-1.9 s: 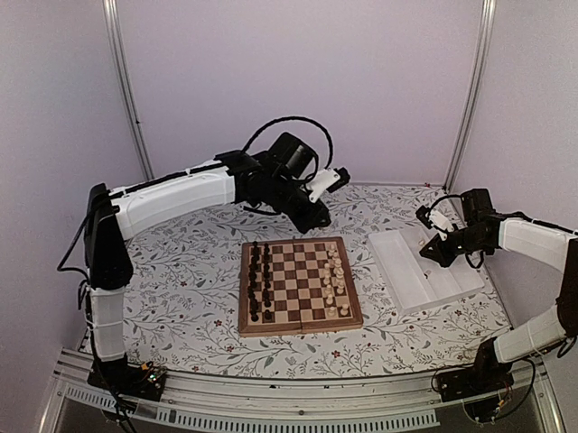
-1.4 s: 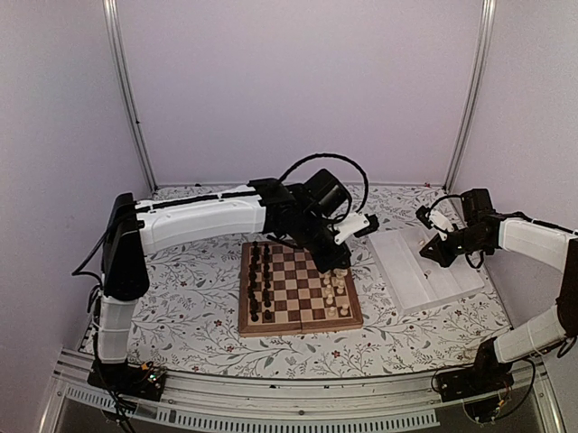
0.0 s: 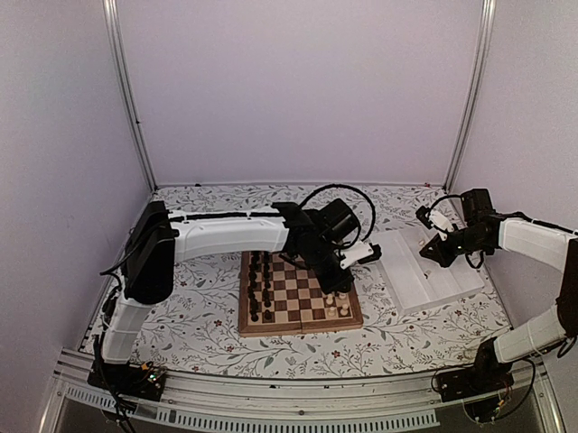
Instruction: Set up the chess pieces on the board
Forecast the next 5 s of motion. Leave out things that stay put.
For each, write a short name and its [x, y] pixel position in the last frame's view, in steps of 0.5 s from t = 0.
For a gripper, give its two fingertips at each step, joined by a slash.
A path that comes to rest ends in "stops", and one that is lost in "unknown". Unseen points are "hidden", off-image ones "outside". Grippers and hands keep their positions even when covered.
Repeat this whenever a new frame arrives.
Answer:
cream chess pawn: [422, 244] [422, 244] [422, 244] [421, 244] [393, 227] [376, 220] [370, 224] [366, 226] [365, 213] [372, 189] [378, 191]
robot's left gripper: [347, 289]/[348, 291] [347, 291]/[347, 293] [346, 291]/[349, 295] [345, 282]/[350, 291] [341, 209]/[352, 215] [357, 211]/[366, 214] [365, 225]/[372, 227] [369, 224]/[371, 225] [357, 209]/[359, 210] [366, 190]/[368, 190] [374, 192]/[376, 192]
robot's right gripper: [422, 253]/[424, 251] [422, 253]/[424, 251] [422, 253]/[424, 251] [421, 253]/[422, 251] [392, 230]/[392, 227] [374, 233]/[375, 230] [369, 231]/[369, 227] [368, 234]/[369, 229] [387, 188]/[389, 180] [381, 194]/[376, 196] [380, 192]/[377, 194]

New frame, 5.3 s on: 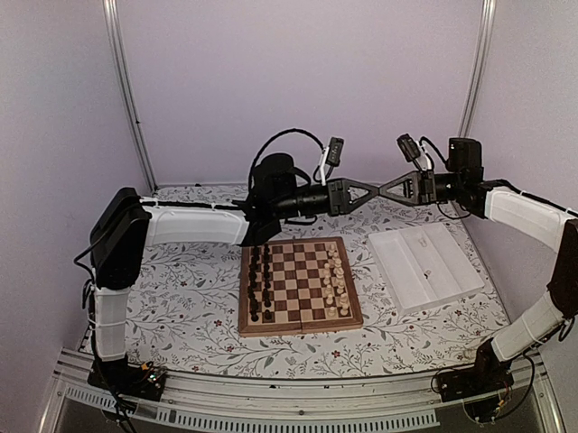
cream chess pawn: [379, 191] [340, 174] [320, 214] hidden hidden hidden hidden hidden [323, 254] hidden hidden
robot's left gripper: [375, 191]/[378, 192] [298, 169]/[308, 171] [231, 175]/[244, 177] [225, 170]/[238, 172] [226, 171]/[238, 172] [227, 171]/[239, 173] [228, 172]/[240, 173] [237, 180]/[249, 182] [301, 232]/[312, 240] [322, 255]/[331, 263] [324, 261]/[331, 267]
robot's right gripper: [379, 192]/[378, 193] [345, 174]/[346, 173] [322, 219]/[323, 216] [317, 235]/[318, 233] [324, 250]/[324, 247] [323, 253]/[323, 251] [323, 257]/[323, 251] [317, 244]/[318, 233] [402, 214]/[408, 205] [412, 215]/[419, 207] [412, 215]/[419, 207]

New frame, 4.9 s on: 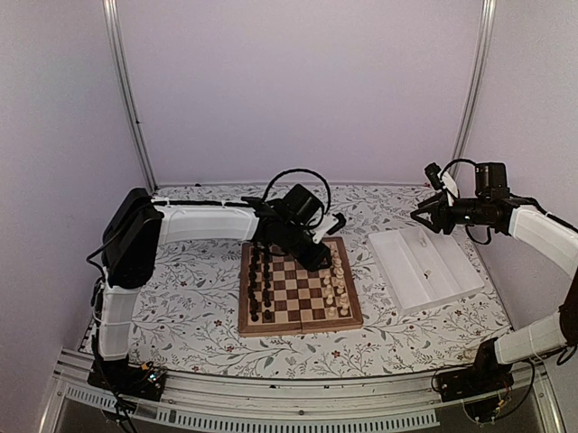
robot's left gripper: [323, 260]/[330, 267] [326, 265]/[331, 269] [325, 262]/[328, 264] [338, 209]/[341, 211] [334, 228]/[336, 229] [333, 235]/[336, 237] [332, 237]/[334, 238] [328, 234]/[336, 239] [322, 222]/[331, 226] [323, 227]/[331, 230] [326, 231]/[335, 234]
robot's right gripper: [412, 215]/[419, 207] [411, 217]/[418, 208] [411, 218]/[417, 209] [410, 218]/[417, 210] [409, 221]/[416, 213] [408, 224]/[414, 216] [407, 225]/[414, 218] [407, 225]/[414, 218] [408, 225]/[415, 217] [405, 224]/[410, 219] [377, 208]/[381, 205]

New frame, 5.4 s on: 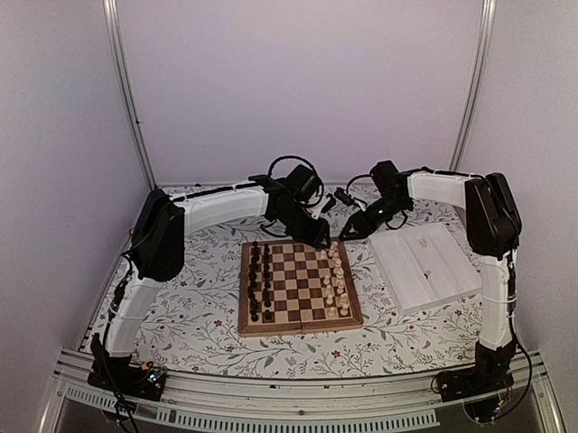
cream chess pawn: [329, 246] [329, 246] [329, 246] [329, 245] [329, 245] [329, 244] [329, 244] [328, 244] [327, 240] [326, 235] [326, 232]
cream chess rook: [333, 248] [333, 248] [333, 248] [333, 248] [333, 248] [333, 248] [333, 248] [333, 248] [333, 243] [331, 237] [329, 235]
robot's left gripper: [320, 244]/[330, 247] [321, 236]/[330, 238] [330, 239]/[338, 241] [331, 242]/[339, 244] [326, 233]/[334, 234] [308, 236]/[316, 236] [305, 231]/[313, 230] [305, 231]/[313, 231] [305, 232]/[316, 229] [309, 230]/[319, 225] [316, 225]/[325, 218]
robot's right gripper: [343, 238]/[348, 234] [337, 241]/[342, 238] [336, 244]/[340, 242] [339, 240]/[342, 238] [340, 239]/[345, 236] [333, 232]/[340, 228] [330, 246]/[336, 241] [334, 244]/[336, 242] [334, 242]/[336, 240] [333, 232]/[334, 231] [331, 228]/[332, 227]

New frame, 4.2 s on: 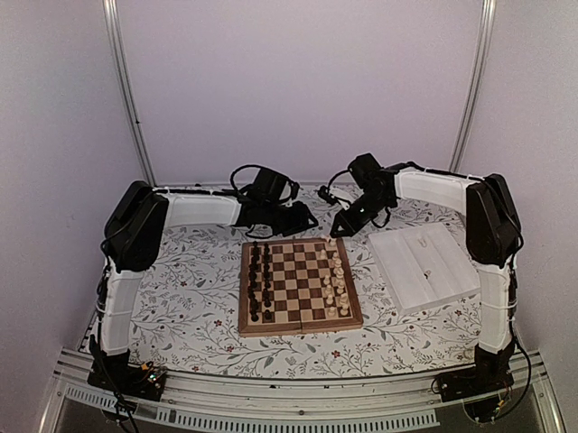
cream chess pawn: [326, 238] [326, 232] [325, 232] [324, 232] [324, 233] [312, 219] [307, 215] [306, 215] hidden hidden hidden
robot's left gripper: [306, 228]/[316, 224] [313, 227]/[323, 221] [315, 227]/[323, 220] [316, 229]/[323, 223] [319, 228]/[321, 226] [305, 216]/[307, 215] [301, 212]/[303, 211] [301, 212]/[303, 211] [307, 211]/[310, 211] [332, 220]/[335, 221] [332, 226]/[335, 228]
robot's right gripper: [334, 235]/[335, 234] [332, 229]/[333, 228] [331, 228]/[332, 227] [331, 228]/[332, 227] [330, 228]/[332, 227] [334, 234]/[335, 233] [335, 246]/[336, 245] [331, 250]/[334, 247] [352, 217]/[358, 212] [407, 214]/[415, 207] [405, 211]/[413, 202]

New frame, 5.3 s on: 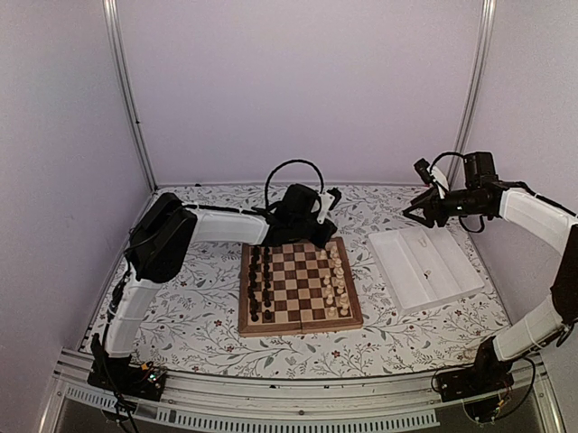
robot's left gripper: [331, 228]/[334, 229] [328, 234]/[331, 235] [329, 235]/[331, 237] [329, 236]/[332, 238] [328, 237]/[332, 240] [325, 223]/[334, 228] [313, 196]/[324, 201] [301, 204]/[311, 209] [301, 208]/[311, 212] stops
robot's right gripper: [405, 213]/[412, 204] [404, 215]/[411, 206] [403, 216]/[410, 207] [403, 217]/[410, 208] [402, 218]/[410, 209] [402, 218]/[410, 209] [417, 220]/[425, 214] [432, 253]/[438, 251] [425, 264]/[432, 262] [422, 273]/[431, 270] [425, 278]/[432, 274]

